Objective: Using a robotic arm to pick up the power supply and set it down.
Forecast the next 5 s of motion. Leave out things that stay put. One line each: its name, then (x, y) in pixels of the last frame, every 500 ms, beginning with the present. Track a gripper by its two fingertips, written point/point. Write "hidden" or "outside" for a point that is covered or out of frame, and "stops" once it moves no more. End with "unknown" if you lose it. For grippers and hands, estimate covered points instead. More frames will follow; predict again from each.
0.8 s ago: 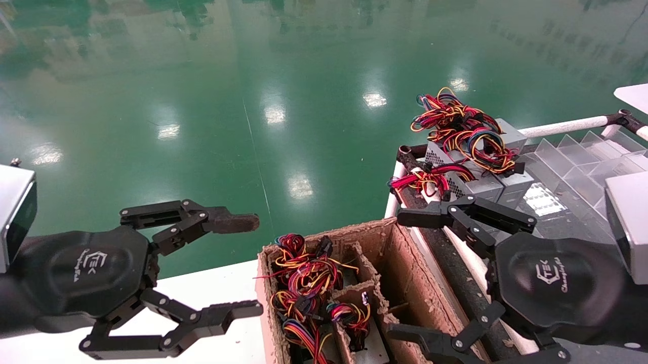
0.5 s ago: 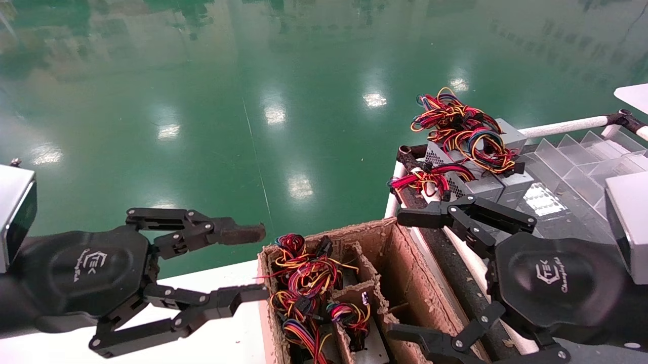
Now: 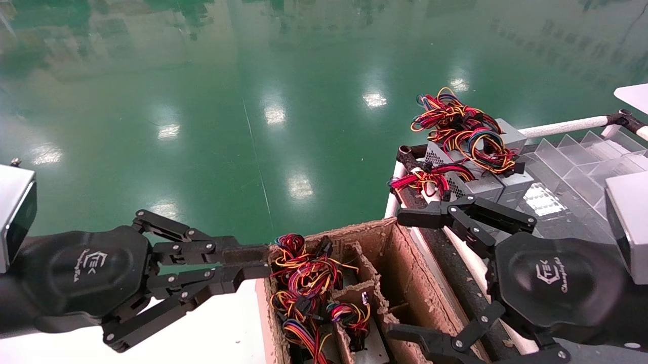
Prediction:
gray power supply with colored cables: (362, 340) (362, 340) (362, 340) (362, 340) (362, 340) (362, 341) (378, 320) (416, 266) (454, 211) (532, 194) (597, 208)
robot's left gripper: (270, 274)/(269, 251) (271, 265)/(270, 259) (270, 272)/(269, 252) (266, 295)/(263, 233) (256, 318)/(252, 218) (251, 326)/(248, 213) stops
robot's right gripper: (411, 333)/(413, 244) (411, 330)/(413, 243) (393, 333)/(401, 271) (362, 358)/(370, 304) (348, 351)/(355, 307) (345, 340)/(349, 317) (350, 318)/(351, 310) (401, 236)/(402, 229) (513, 132)/(515, 124) (609, 121)/(612, 115) outside

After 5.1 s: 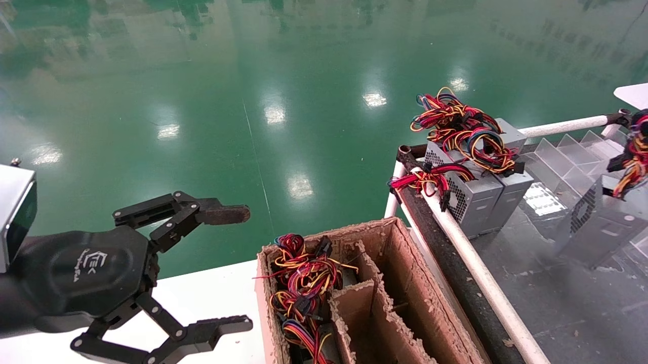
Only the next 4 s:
gray power supply with colored cables: (609, 212) (551, 199) (531, 182) (520, 176) stops
robot's right gripper: outside (596, 121)/(601, 118) (554, 109)/(559, 106) (538, 109)/(543, 105) (546, 102)/(559, 93) (535, 98)/(561, 78) (498, 125)/(526, 92) (458, 179)/(478, 132) (420, 284)/(427, 209)

